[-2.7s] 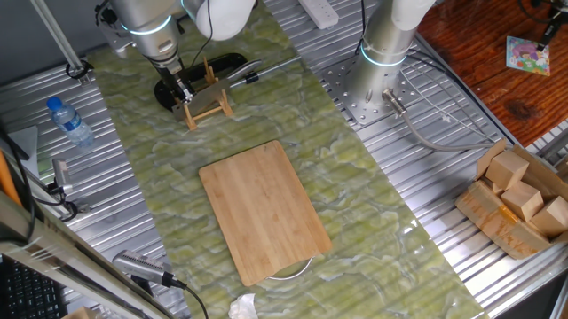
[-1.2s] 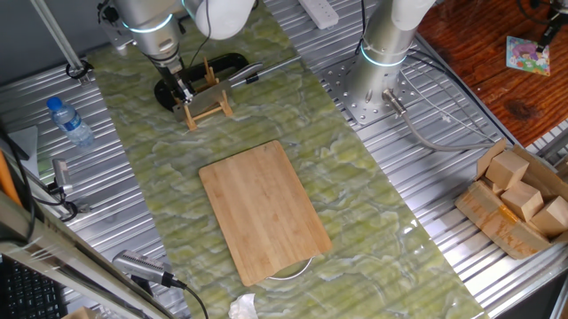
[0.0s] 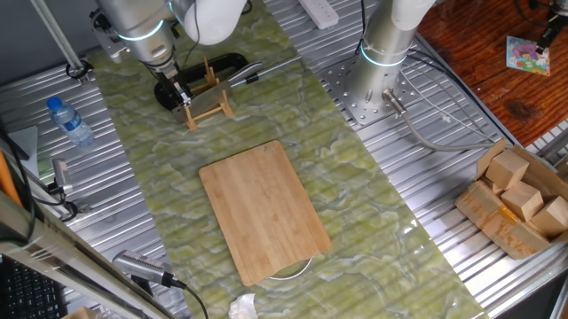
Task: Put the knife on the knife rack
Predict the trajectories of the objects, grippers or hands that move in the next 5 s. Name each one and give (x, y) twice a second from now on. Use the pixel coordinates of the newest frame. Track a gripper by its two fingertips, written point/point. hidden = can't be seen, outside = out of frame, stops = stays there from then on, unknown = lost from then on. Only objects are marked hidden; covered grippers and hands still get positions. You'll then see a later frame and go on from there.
black two-finger gripper: (183, 106)/(192, 100) (183, 106)/(192, 100) (183, 105)/(192, 100) (183, 105)/(192, 99) (184, 104)/(193, 98) (185, 103)/(193, 97) (183, 103)/(193, 98) (184, 109)/(195, 103) (194, 137)/(206, 131) (208, 161)/(222, 156) (220, 171)/(234, 165)

